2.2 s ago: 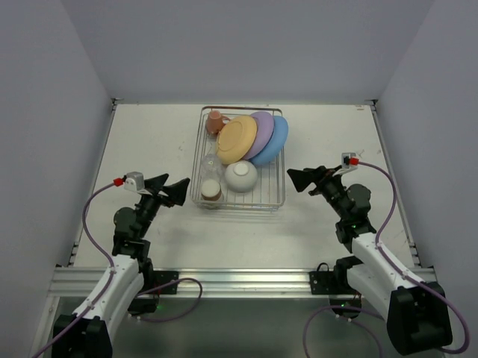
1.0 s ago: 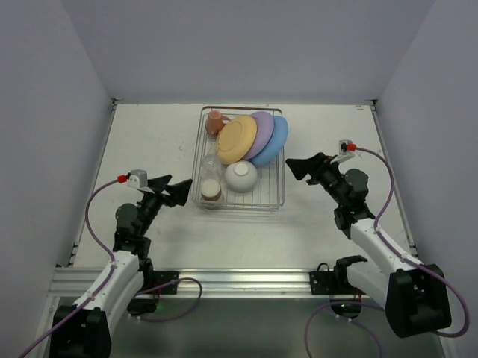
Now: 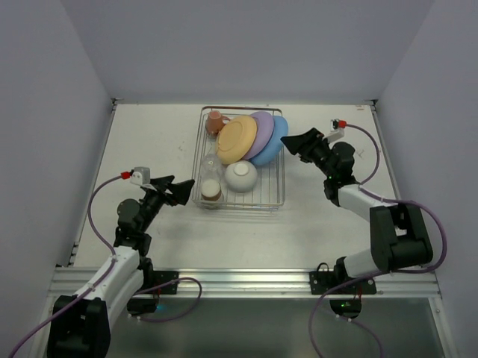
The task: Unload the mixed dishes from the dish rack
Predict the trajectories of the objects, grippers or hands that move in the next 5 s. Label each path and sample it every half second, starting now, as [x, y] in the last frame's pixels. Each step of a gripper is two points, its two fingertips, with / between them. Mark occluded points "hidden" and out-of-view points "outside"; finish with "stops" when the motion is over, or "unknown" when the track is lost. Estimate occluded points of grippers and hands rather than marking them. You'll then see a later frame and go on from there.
blue plate: [269, 141] [269, 141] [269, 141] [269, 140] [268, 139] [272, 137] [276, 135] [284, 129] [300, 122] [312, 117] [320, 120]
robot's right gripper: [282, 138]/[292, 142] [281, 134]/[289, 139] [280, 133]/[284, 136] [281, 134]/[282, 135] [279, 134]/[280, 135] [285, 132]/[285, 133] [292, 129]/[292, 130] [300, 125]/[300, 126] [311, 118]/[311, 118] [316, 115]/[317, 114] [311, 112]/[312, 113]

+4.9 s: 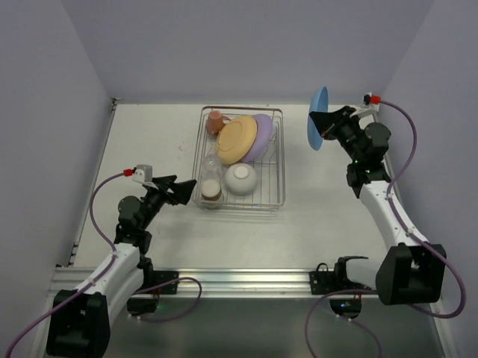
blue plate: [318, 119] [327, 125] [332, 142] [333, 143] [333, 145] [332, 147] [336, 149] stops
robot's right gripper: [312, 112]/[313, 113] [311, 113]/[313, 114] [313, 130]/[314, 130] [310, 131]/[311, 131] [309, 136]/[310, 136] [308, 136]/[309, 136] [313, 138]/[314, 138] [312, 141]/[316, 141] [312, 141]/[320, 141] [309, 128]/[319, 130] [289, 127]/[306, 129]

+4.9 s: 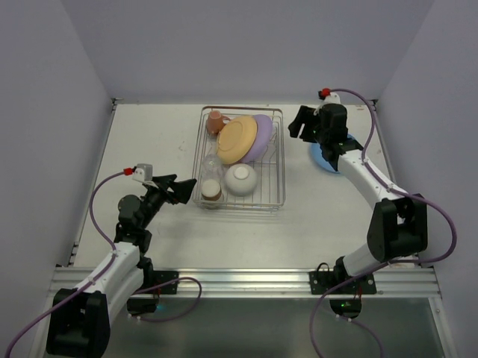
purple plate: [255, 138] [255, 138] [255, 138] [255, 138] [255, 138] [255, 138] [255, 138] [254, 138] [255, 136] [258, 134] [268, 126]
robot's right gripper: [290, 126]/[307, 129] [278, 125]/[294, 127] [274, 130]/[285, 133] [268, 137]/[276, 141] [266, 137]/[272, 139] [265, 136]/[269, 138] [264, 134]/[267, 136] [264, 134]/[265, 135] [263, 135]/[263, 135] [269, 133]/[269, 134] [278, 127]/[278, 128]

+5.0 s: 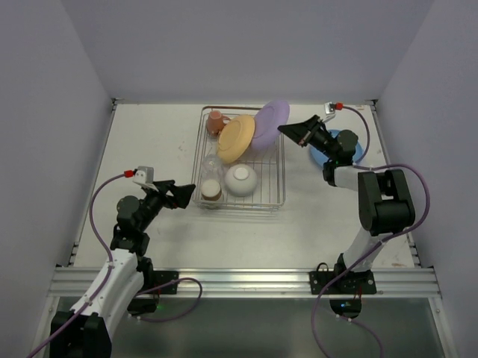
purple plate: [270, 125] [283, 125] [291, 121] [311, 129] [320, 136] [330, 144] [335, 146] [337, 145] [336, 146] [338, 150] [338, 150]
robot's right gripper: [279, 127]/[279, 127] [287, 122]/[287, 122] [292, 119]/[293, 119] [300, 121]/[301, 121] [306, 116]/[307, 116] [310, 133]/[311, 133] [314, 136]/[315, 136] [317, 136]/[318, 136] [316, 137]/[317, 138] [312, 139]/[318, 139] [312, 142]/[318, 142]

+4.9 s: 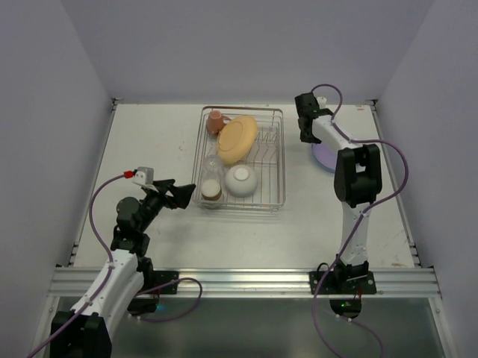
robot's right gripper: [312, 141]/[318, 142] [312, 136]/[320, 138] [297, 126]/[312, 129] [270, 125]/[289, 128] [261, 126]/[277, 130] [257, 133]/[271, 138] [251, 136]/[261, 142] [248, 133]/[254, 137] [247, 131]/[251, 134] [247, 131]/[248, 133] [244, 132]/[244, 132]

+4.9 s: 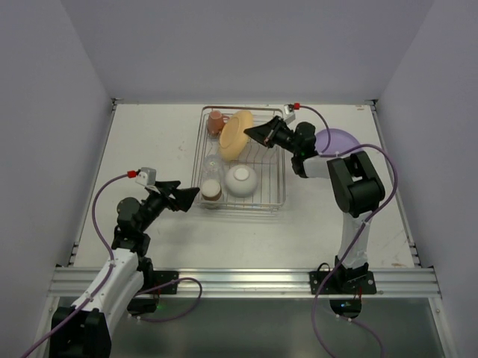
yellow plate: [236, 136] [237, 137] [236, 140] [238, 139] [241, 133] [251, 114] [261, 102] [286, 100] [309, 111] [331, 127] [339, 133]
robot's right gripper: [245, 131]/[246, 132] [244, 132]/[244, 133] [246, 133]/[246, 133] [248, 135]/[248, 135] [252, 128]/[252, 128] [264, 107]/[264, 107] [271, 101]/[271, 101] [281, 98]/[282, 98] [296, 99]/[297, 99] [309, 121]/[310, 121] [314, 127]/[315, 127]

